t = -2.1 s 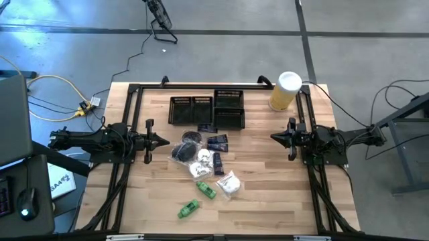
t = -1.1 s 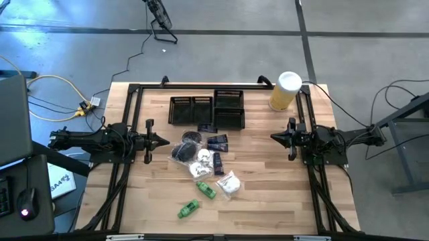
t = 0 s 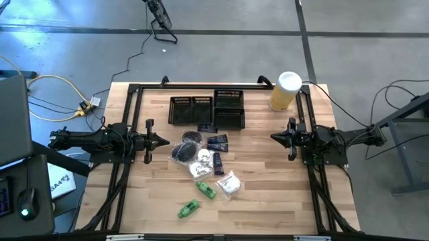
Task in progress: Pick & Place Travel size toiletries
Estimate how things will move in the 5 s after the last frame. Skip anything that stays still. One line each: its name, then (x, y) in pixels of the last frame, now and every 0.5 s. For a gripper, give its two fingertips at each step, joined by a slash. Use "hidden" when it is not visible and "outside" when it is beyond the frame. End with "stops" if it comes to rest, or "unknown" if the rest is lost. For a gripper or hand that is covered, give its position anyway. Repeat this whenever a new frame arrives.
robot's left gripper: (170, 144)/(170, 144) (170, 144)/(170, 144) (170, 144)/(170, 144) (170, 144)/(170, 144) (170, 143)/(170, 143) (173, 136)/(173, 136) (181, 134)/(181, 134) (183, 147)/(183, 147) (180, 157)/(180, 157) (178, 165)/(178, 165) (180, 160)/(177, 168)
robot's right gripper: (271, 136)/(271, 136) (271, 136)/(271, 136) (271, 136)/(271, 136) (271, 136)/(271, 136) (271, 136)/(271, 136) (272, 134)/(272, 134) (267, 132)/(267, 132) (256, 127)/(256, 127) (253, 120)/(253, 120) stops

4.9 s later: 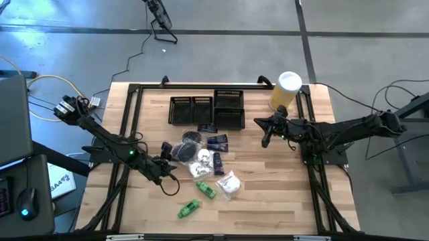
robot's left gripper: (179, 161)/(177, 167) (182, 159)/(179, 168) (185, 153)/(184, 161) (185, 152)/(185, 159) (190, 158)/(190, 159) (193, 158)/(193, 158) (194, 152)/(194, 152) (194, 157)/(194, 158) (195, 156)/(194, 160) (194, 160)/(194, 162) (201, 166)/(200, 172)

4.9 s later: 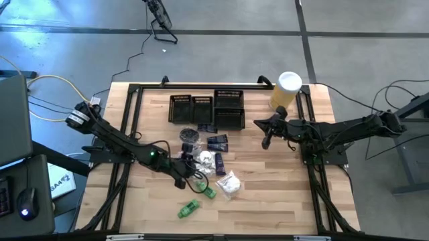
robot's left gripper: (200, 164)/(199, 169) (191, 169)/(191, 170) (190, 164)/(188, 170) (179, 161)/(177, 167) (179, 160)/(177, 165) (177, 157)/(175, 162) (175, 155)/(174, 160) (175, 157)/(174, 162) (175, 153)/(174, 158) (176, 155)/(176, 158) (177, 157)/(177, 157)

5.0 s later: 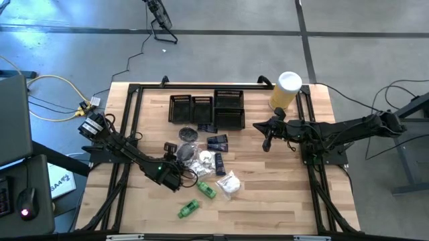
bagged black round item: (186, 153) (188, 153) (180, 144) (178, 127) (184, 110) (181, 108) (182, 108) stops
robot's left gripper: (177, 157)/(177, 157) (180, 153)/(180, 153) (176, 139)/(176, 139) (174, 117)/(174, 117) (178, 98)/(178, 98) (176, 100)/(176, 100) (176, 99)/(176, 101) (177, 90)/(178, 98) (185, 93)/(186, 99) (195, 97)/(195, 99) (203, 108)/(203, 108)

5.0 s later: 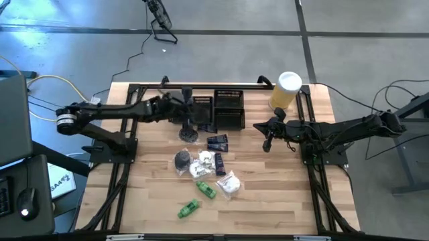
robot's left gripper: (203, 108)/(203, 108) (198, 115)/(198, 115) (199, 119)/(199, 119) (199, 120)/(199, 120) stops
robot's right gripper: (252, 125)/(252, 125) (252, 125)/(252, 125) (252, 125)/(252, 125) (252, 125)/(252, 125) (252, 125)/(252, 125) (252, 125)/(252, 125) (253, 126)/(253, 126) (256, 128)/(256, 128) (259, 123)/(259, 123) (251, 125)/(251, 125) (243, 122)/(243, 122)

